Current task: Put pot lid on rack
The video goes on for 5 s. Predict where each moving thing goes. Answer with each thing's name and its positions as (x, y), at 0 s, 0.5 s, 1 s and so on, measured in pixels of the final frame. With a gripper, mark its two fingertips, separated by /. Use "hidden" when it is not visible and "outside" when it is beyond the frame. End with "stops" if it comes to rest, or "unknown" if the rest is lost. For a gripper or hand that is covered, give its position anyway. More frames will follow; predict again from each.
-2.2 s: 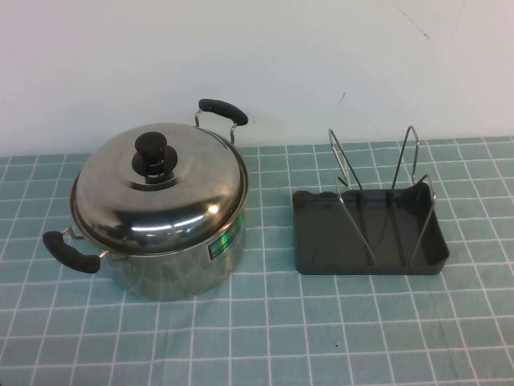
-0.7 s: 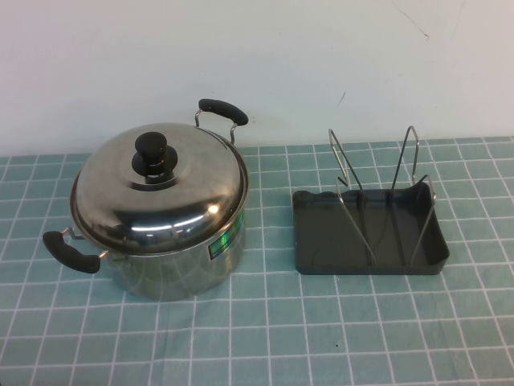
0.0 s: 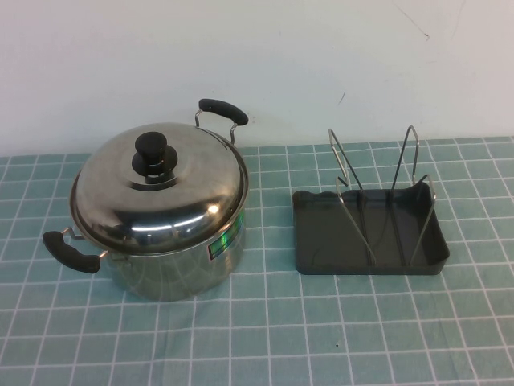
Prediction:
steel pot lid with black knob: (159, 188) (159, 188) (159, 188) (159, 188) (159, 188) (159, 188) (159, 188) (203, 138) (295, 103) (374, 136) (383, 152)
robot's left gripper: outside outside outside outside (21, 144)/(62, 147) (117, 127)/(168, 140) (150, 140)/(187, 150) (155, 93)/(180, 98) (273, 35)/(297, 37) (328, 45)/(353, 52) (347, 62)/(371, 73)

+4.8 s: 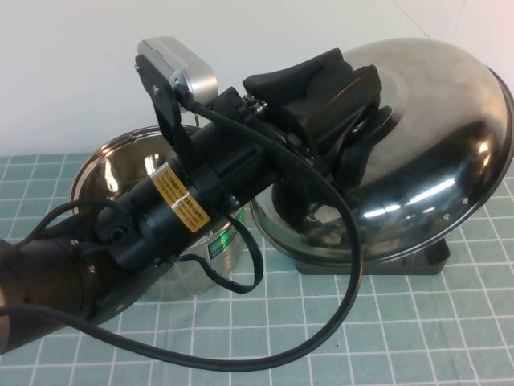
steel pot lid with black knob: (382, 152) (387, 146) (413, 128) (462, 151) (454, 112) (430, 124) (402, 148) (379, 167) stops
robot's left gripper: (346, 61)/(371, 72) (347, 62)/(372, 73) (345, 58)/(369, 68) (331, 78)/(372, 93) (251, 50)/(254, 50) (218, 92)/(218, 92) (151, 124)/(151, 124) outside outside outside outside
robot's right gripper: outside (507, 129)/(501, 151) (509, 109)/(506, 115) (505, 116)/(504, 117) (512, 70)/(512, 71) (411, 75)/(412, 76) (388, 120)/(390, 121) (420, 90)/(434, 97) outside outside outside

